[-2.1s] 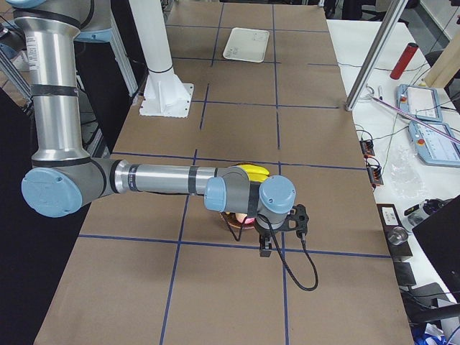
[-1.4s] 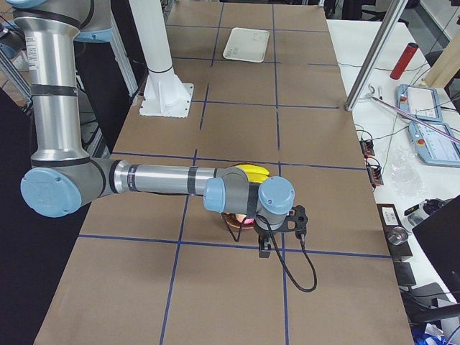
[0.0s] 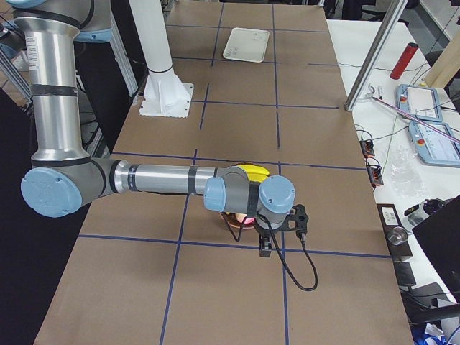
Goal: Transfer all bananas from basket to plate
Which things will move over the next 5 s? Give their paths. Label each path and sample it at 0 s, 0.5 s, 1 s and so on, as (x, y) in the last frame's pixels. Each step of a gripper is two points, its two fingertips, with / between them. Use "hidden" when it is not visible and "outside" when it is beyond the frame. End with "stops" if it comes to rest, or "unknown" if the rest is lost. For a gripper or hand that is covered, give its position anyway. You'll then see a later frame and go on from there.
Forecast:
curved yellow banana: (246, 170) (246, 170) (246, 170) (246, 170) (246, 170) (246, 170) (246, 170) (245, 168) (245, 165) (247, 157) (257, 129)
robot's right gripper: (262, 223)/(263, 249) (266, 217)/(267, 244) (277, 199)/(284, 223) (279, 177)/(285, 199) (279, 149)/(283, 166) (267, 151)/(270, 166) (256, 160)/(259, 172) (253, 164)/(256, 175) (253, 169)/(254, 173) (253, 158)/(254, 163) (262, 125)/(262, 131)

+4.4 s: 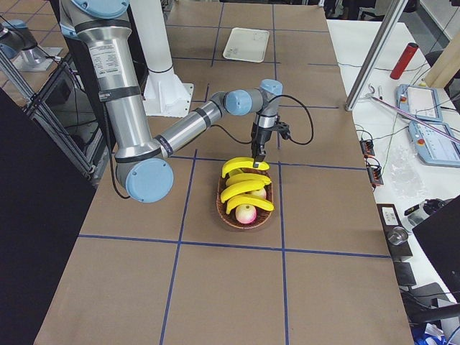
curved yellow banana: (244, 164) (254, 136) (264, 109) (274, 81) (273, 72) (272, 64) (270, 60) (270, 59) (267, 57) (265, 55) (264, 53)
robot's left gripper: outside/(260, 0) outside outside (283, 9)/(287, 9) (277, 30)/(286, 27) (266, 43)/(280, 38) (255, 59)/(270, 56) (253, 61)/(269, 58) (250, 65)/(266, 62) (249, 67)/(264, 64) (252, 68)/(261, 66)
robot's right gripper: (253, 164)/(255, 168) (257, 134)/(258, 140) (275, 101)/(275, 107) (281, 78)/(281, 86) (276, 64)/(275, 71) (272, 59)/(271, 66) (274, 56)/(273, 64) (273, 57)/(272, 64) (269, 52)/(268, 60) stops

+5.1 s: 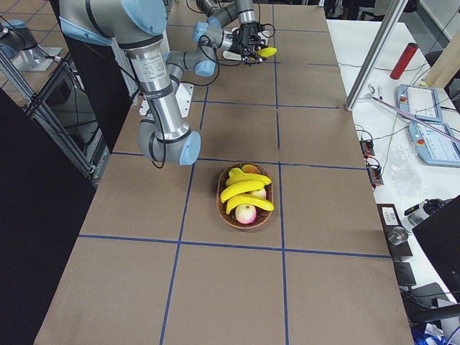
curved yellow banana: (264, 53) (267, 50) (269, 46) (272, 43) (266, 36) (259, 29) (255, 27) (254, 28) (253, 31) (251, 34) (251, 34)
robot's left gripper: (252, 67)/(261, 65) (255, 66)/(262, 64) (266, 59)/(272, 57) (267, 49)/(272, 49) (262, 37)/(265, 38) (259, 29)/(260, 32) (260, 33)/(259, 36) (260, 30)/(260, 32) (259, 29)/(258, 32) (260, 25)/(258, 32) (261, 21)/(259, 27)
robot's right gripper: (268, 50)/(267, 58) (266, 42)/(264, 62) (262, 35)/(261, 55) (257, 34)/(257, 53) (260, 45)/(261, 63) (261, 48)/(261, 66) (261, 49)/(261, 67) (261, 50)/(261, 67) (261, 50)/(261, 68) (262, 51)/(262, 68) (269, 65)/(270, 81)

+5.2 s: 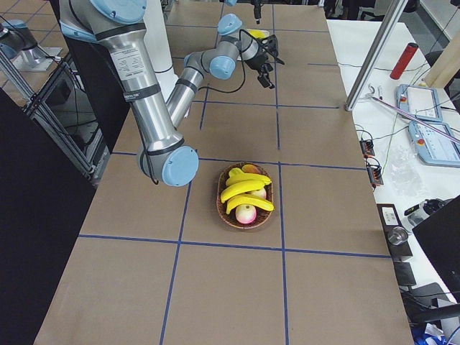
large yellow banana: (241, 188) (241, 188) (241, 188) (241, 188) (241, 188) (241, 188) (242, 187) (242, 185) (254, 149) (266, 112) (275, 78)
robot's left gripper: (261, 18)/(260, 24) (267, 8)/(264, 14) (269, 4)/(267, 11) (269, 4)/(267, 11) (268, 4)/(266, 10) (268, 4)/(265, 11) (268, 4)/(265, 11) (267, 5)/(265, 11) (267, 5)/(265, 11) (270, 7)/(270, 11) (272, 17)/(275, 19)
robot's right gripper: (273, 76)/(275, 91) (279, 107)/(284, 123) (275, 145)/(281, 163) (264, 161)/(269, 180) (248, 172)/(252, 189) (242, 178)/(247, 192) (243, 180)/(246, 191) (245, 180)/(248, 188) (253, 150)/(256, 159) (273, 99)/(275, 108) (278, 69)/(278, 78)

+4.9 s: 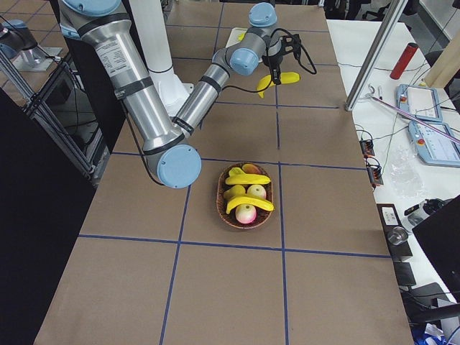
large yellow banana: (276, 80) (271, 66) (267, 53) (266, 50) (265, 49) (264, 49) (263, 49) (266, 47) (268, 45) (269, 40) (268, 34)
robot's left gripper: (272, 15)/(275, 18) (272, 28)/(280, 29) (268, 38)/(281, 37) (258, 51)/(272, 50) (254, 58)/(269, 57) (252, 60)/(266, 59) (255, 62)/(262, 62) (256, 62)/(263, 61) (260, 60)/(267, 60) (266, 54)/(272, 54) (270, 42)/(274, 42)
robot's right gripper: (278, 72)/(279, 80) (274, 57)/(274, 66) (268, 48)/(268, 56) (267, 45)/(267, 53) (264, 45)/(264, 53) (264, 44)/(264, 52) (264, 43)/(264, 51) (262, 39)/(262, 53) (258, 32)/(258, 50) (252, 31)/(254, 49) (261, 42)/(262, 59)

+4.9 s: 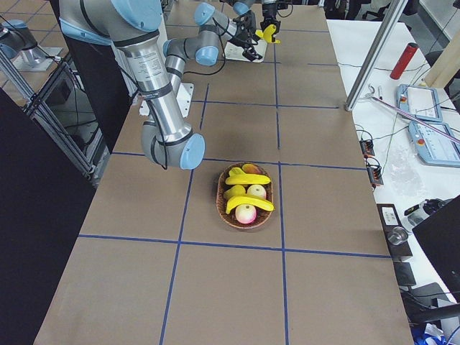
large yellow banana: (269, 34) (264, 34) hidden hidden hidden hidden (251, 40) stops
robot's left gripper: (270, 44)/(275, 44) (267, 35)/(269, 37) (264, 29)/(264, 32) (263, 30)/(263, 34) (260, 33)/(260, 37) (259, 29)/(257, 38) (256, 28)/(255, 37) stops
robot's right gripper: (259, 40)/(261, 58) (266, 57)/(268, 72) (271, 71)/(273, 85) (276, 80)/(279, 94) (276, 83)/(280, 98) (279, 92)/(283, 107) (278, 116)/(283, 132) (265, 153)/(270, 170) (258, 166)/(262, 182) (253, 169)/(257, 183) (251, 174)/(254, 187)

